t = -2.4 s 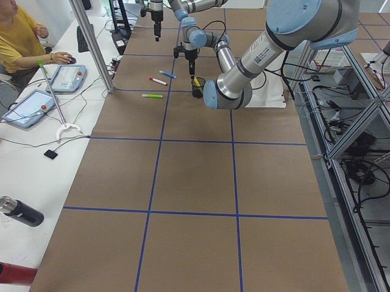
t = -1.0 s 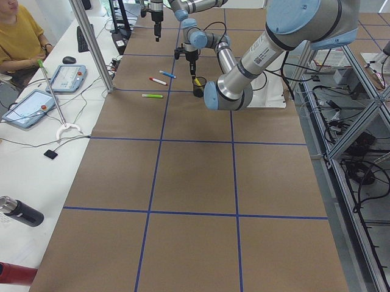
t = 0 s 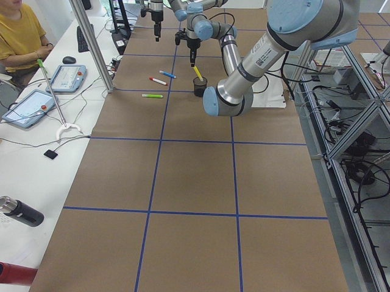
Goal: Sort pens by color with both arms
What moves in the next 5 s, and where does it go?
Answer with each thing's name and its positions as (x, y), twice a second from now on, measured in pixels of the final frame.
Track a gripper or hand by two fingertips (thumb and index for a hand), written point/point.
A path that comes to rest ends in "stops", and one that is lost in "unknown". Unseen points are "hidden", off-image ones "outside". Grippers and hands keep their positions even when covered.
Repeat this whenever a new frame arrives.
yellow pen: (198, 74) (182, 70) (166, 66) (154, 69) (147, 79) (140, 90) (137, 99) (142, 107) (145, 112) stops
hand on the right: (48, 48)/(52, 49) (46, 44)/(50, 45) (45, 40)/(48, 41) (45, 39)/(48, 40) (46, 42)/(50, 43) (48, 44)/(51, 46) (48, 46)/(52, 48) (47, 46)/(51, 48) (46, 43)/(50, 45) (45, 35)/(50, 36) (50, 38)/(55, 39)
hand on the left: (49, 45)/(51, 47) (49, 45)/(51, 47) (49, 45)/(52, 47) (49, 43)/(51, 46) (48, 40)/(48, 43) (47, 38)/(46, 40) (46, 36)/(45, 38) (46, 35)/(47, 37) (45, 34)/(48, 36) (44, 34)/(47, 35) outside
robot's left gripper: (193, 67)/(193, 66) (185, 56)/(186, 53) (168, 56)/(168, 53) (146, 62)/(147, 59) (130, 81)/(131, 79) (130, 92)/(131, 89) (138, 93)/(139, 91) (141, 95)/(143, 86) (146, 93)/(149, 80) (156, 95)/(160, 84) (151, 106)/(158, 97)
robot's right gripper: (158, 42)/(160, 38) (158, 42)/(159, 38) (158, 42)/(159, 38) (158, 42)/(159, 38) (158, 43)/(159, 39) (158, 43)/(160, 39) (158, 44)/(160, 39) (158, 44)/(160, 39) (158, 44)/(160, 39) (159, 42)/(161, 37) (165, 35)/(166, 31)

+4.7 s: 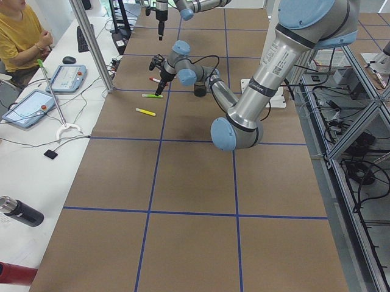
hand on the right: (44, 32)/(49, 33) (52, 40)/(58, 41) (60, 48)/(66, 49) (67, 55)/(74, 58) stops
hand on the left: (44, 33)/(46, 35) outside outside outside outside outside outside outside (47, 50)/(48, 54) stops
robot's left gripper: (156, 96)/(161, 86) (147, 114)/(156, 105) (136, 151)/(149, 139) (140, 191)/(153, 174) (148, 209)/(158, 188) (148, 207)/(158, 187) (150, 207)/(160, 187) stops
robot's right gripper: (161, 40)/(162, 36) (167, 32)/(168, 28) (176, 20)/(175, 15) (186, 9)/(185, 5) (191, 6)/(191, 1) stops

